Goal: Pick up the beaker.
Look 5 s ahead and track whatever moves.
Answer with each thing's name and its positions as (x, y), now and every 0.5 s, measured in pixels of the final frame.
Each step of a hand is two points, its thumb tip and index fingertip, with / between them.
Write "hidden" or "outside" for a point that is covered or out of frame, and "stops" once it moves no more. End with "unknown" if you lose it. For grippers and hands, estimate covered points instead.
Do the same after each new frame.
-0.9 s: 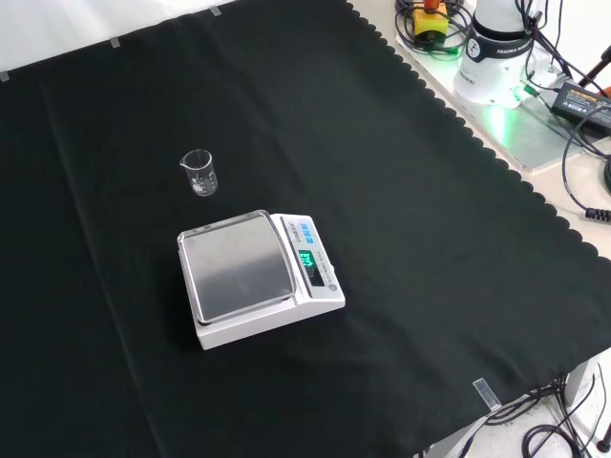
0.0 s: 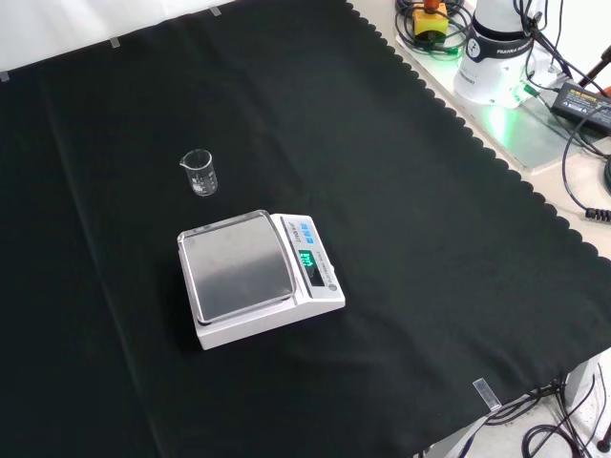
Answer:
white five-fingered robot hand: outside outside (274, 68)/(189, 49) (265, 81)/(183, 66) (249, 104)/(171, 92) (230, 141)/(157, 134) (216, 163)/(146, 156) (207, 175)/(141, 167) (214, 178)/(151, 172) (221, 181)/(160, 177) (226, 182)/(170, 180)

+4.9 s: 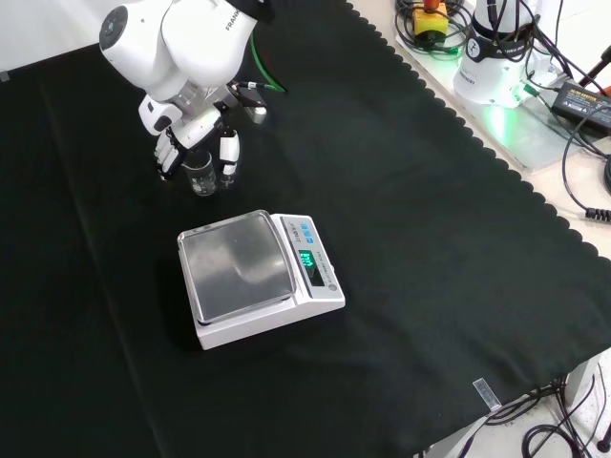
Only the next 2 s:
small clear glass beaker: (200, 173) (202, 166) (204, 159) (204, 156) (206, 149)
white five-fingered robot hand: (226, 184)/(168, 181) (224, 176)/(178, 174) (221, 167)/(188, 167) (220, 163)/(188, 166) (221, 156)/(189, 161)

